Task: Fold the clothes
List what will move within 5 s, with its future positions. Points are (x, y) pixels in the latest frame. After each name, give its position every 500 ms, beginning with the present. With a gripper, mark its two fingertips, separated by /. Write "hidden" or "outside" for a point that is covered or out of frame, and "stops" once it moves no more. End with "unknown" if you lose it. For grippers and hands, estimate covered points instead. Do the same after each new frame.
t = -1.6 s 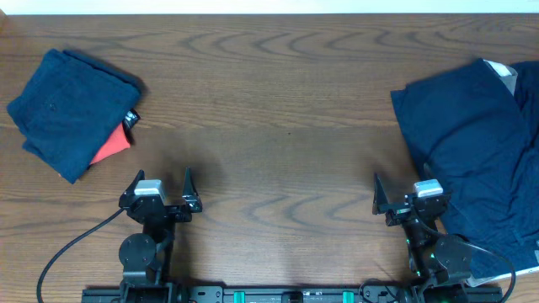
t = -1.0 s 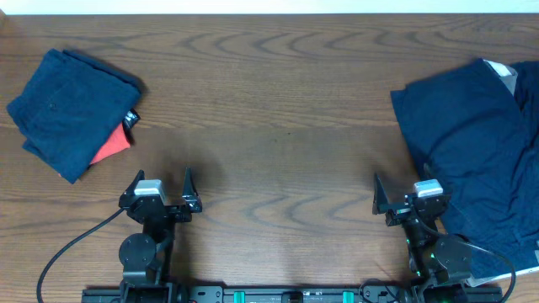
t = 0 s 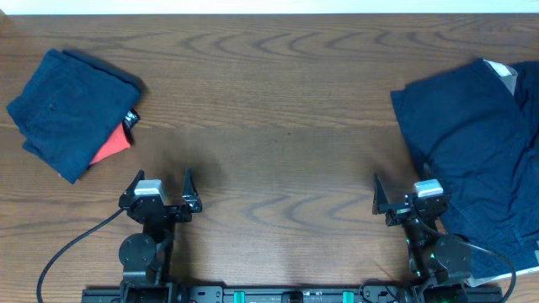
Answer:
navy blue shorts: (482, 160) (482, 160) (482, 160) (482, 160) (482, 160) (479, 158) (465, 151) (451, 143) (426, 136) (386, 130) (362, 126)
gray shorts: (490, 170) (490, 170) (490, 170) (490, 170) (490, 170) (488, 168) (475, 161) (462, 153) (454, 148) stops
robot's left gripper: (144, 172)/(188, 170) (145, 174)/(188, 171) (146, 157)/(189, 151) (159, 161)/(200, 155) (159, 161)/(200, 155) (159, 162)/(201, 156) (160, 162)/(201, 156) (160, 162)/(201, 156) (159, 147)/(200, 141) (164, 145)/(204, 141) (204, 161)/(239, 153)
robot's right gripper: (375, 175)/(421, 165) (377, 175)/(423, 167) (380, 155)/(425, 149) (391, 143)/(426, 141) (407, 148)/(422, 147) (421, 138)/(421, 138) (430, 106)/(430, 106) (453, 66)/(453, 66) (359, 61)/(359, 61) (314, 91)/(352, 90) (402, 126)/(444, 139)

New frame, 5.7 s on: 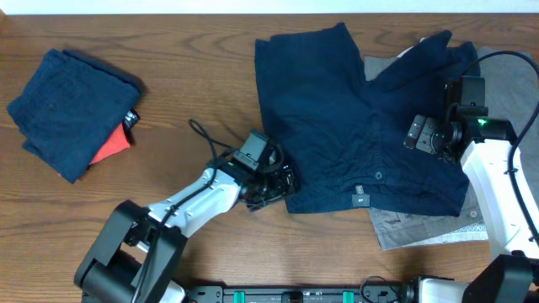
navy blue shorts: (362, 126) (361, 126) (289, 116) (248, 110) (248, 110) (247, 113) (245, 120) (243, 128) stops
gray shorts: (453, 150) (453, 150) (413, 163) (389, 171) (389, 171) (401, 163) (432, 165) (472, 180) stops
robot's left gripper: (276, 200)/(300, 190) (291, 200)/(292, 199) (169, 90)/(170, 90) (144, 142)/(178, 115) (224, 170)/(247, 163) (238, 202)/(261, 197) (229, 214)/(253, 207) (193, 213)/(216, 204) (168, 204)/(201, 177) (189, 252)/(205, 213) (204, 220)/(204, 219)
robot's right gripper: (416, 137)/(459, 153) (416, 138)/(459, 154) (416, 139)/(459, 155) (410, 144)/(416, 145) (362, 157)/(363, 157) (355, 165)/(358, 165) (462, 171)/(466, 173) (485, 162)/(497, 174) (410, 130)/(430, 141) (361, 145)/(382, 151) (357, 151)/(378, 158)

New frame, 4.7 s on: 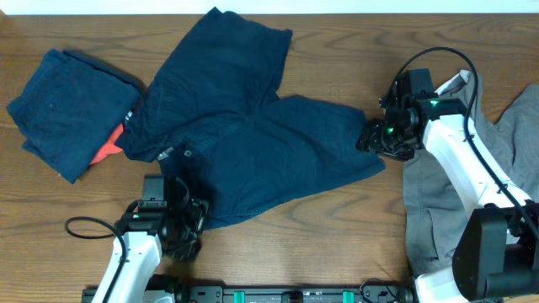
navy blue shorts: (243, 128) (243, 128) (240, 130) (259, 130) (278, 130) (293, 122) (293, 120) (278, 108) (269, 109) (271, 110) (281, 115)
robot's left gripper: (199, 243)/(210, 210) (205, 220)/(205, 219) (207, 228)/(208, 227) (211, 216)/(211, 216) (234, 230)/(235, 230) (223, 192)/(224, 191) (201, 158)/(201, 158) (173, 130)/(184, 108) (175, 156)/(194, 125) (175, 158)/(198, 131) (197, 154)/(198, 153)
robot's right gripper: (357, 145)/(378, 151) (358, 160)/(379, 167) (351, 166)/(365, 173) (379, 181)/(379, 181) (421, 179)/(421, 179) (433, 120)/(433, 120) (374, 74)/(374, 74) (312, 33)/(344, 31) (326, 102)/(360, 103) (332, 117)/(367, 116) (340, 124)/(377, 123)

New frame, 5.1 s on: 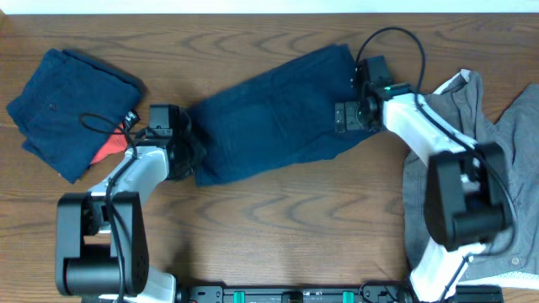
navy blue shorts: (282, 116) (262, 138) (236, 150) (242, 161) (249, 161) (256, 161) (259, 161) (259, 161) (262, 159) (275, 155) (286, 151)
robot's left gripper: (198, 159)/(198, 158) (176, 169)/(177, 169) (165, 144)/(166, 143) (186, 149)/(187, 148) (229, 152)/(230, 151) (262, 147)/(284, 139) (210, 87)/(237, 79) (207, 102)/(234, 94) (206, 108)/(233, 100) (206, 110)/(232, 102) (207, 97)/(234, 88)
robot's right gripper: (341, 120)/(378, 119) (313, 131)/(320, 129) (231, 191)/(237, 186) (247, 180)/(260, 172) (316, 163)/(330, 160) (325, 175)/(340, 171) (317, 149)/(332, 146) (292, 176)/(311, 170) (291, 176)/(291, 176) (326, 138)/(326, 138) (337, 151)/(348, 150)

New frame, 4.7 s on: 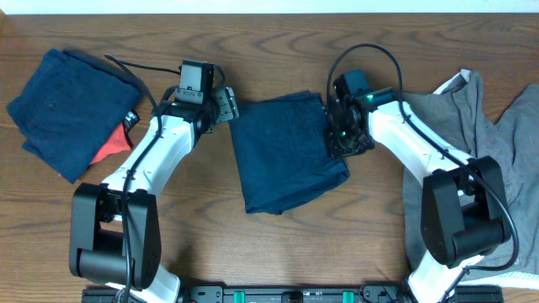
navy blue shorts: (286, 151) (286, 151) (286, 161) (291, 167) (295, 166) (294, 166) (292, 167) (174, 121) (94, 109) (96, 112) (95, 114)
robot's left gripper: (206, 110)/(233, 102) (210, 88)/(234, 81) (215, 124)/(233, 120) (205, 187)/(218, 184) (210, 140)/(245, 131) (241, 141)/(271, 133) (270, 148)/(271, 148) (140, 79)/(141, 78) (24, 106)/(34, 94) (29, 115)/(52, 85) (165, 103)/(202, 92)
robot's right gripper: (330, 154)/(340, 152) (317, 148)/(327, 147) (303, 179)/(313, 177) (327, 154)/(344, 151) (326, 152)/(351, 147) (325, 154)/(351, 148) (326, 160)/(354, 155) (337, 143)/(369, 138) (338, 146)/(370, 141) (337, 146)/(371, 142) (335, 134)/(373, 131)

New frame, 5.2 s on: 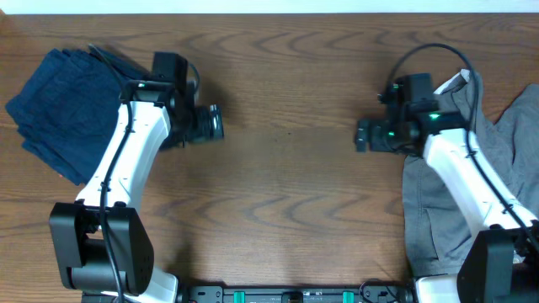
robot's left gripper: (179, 144)/(218, 137) (167, 187)/(209, 180) (148, 193)/(193, 185) (141, 197)/(188, 190) (141, 197)/(187, 190) (141, 198)/(187, 191) (141, 198)/(187, 191) (141, 198)/(188, 191) (141, 198)/(188, 191) (141, 198)/(188, 191) (135, 210)/(180, 201)
robot's right gripper: (358, 140)/(397, 143) (378, 174)/(419, 184) (394, 172)/(438, 178) (401, 182)/(448, 189) (398, 204)/(444, 212) (395, 195)/(441, 197) (381, 172)/(427, 165) (377, 174)/(423, 165) stops

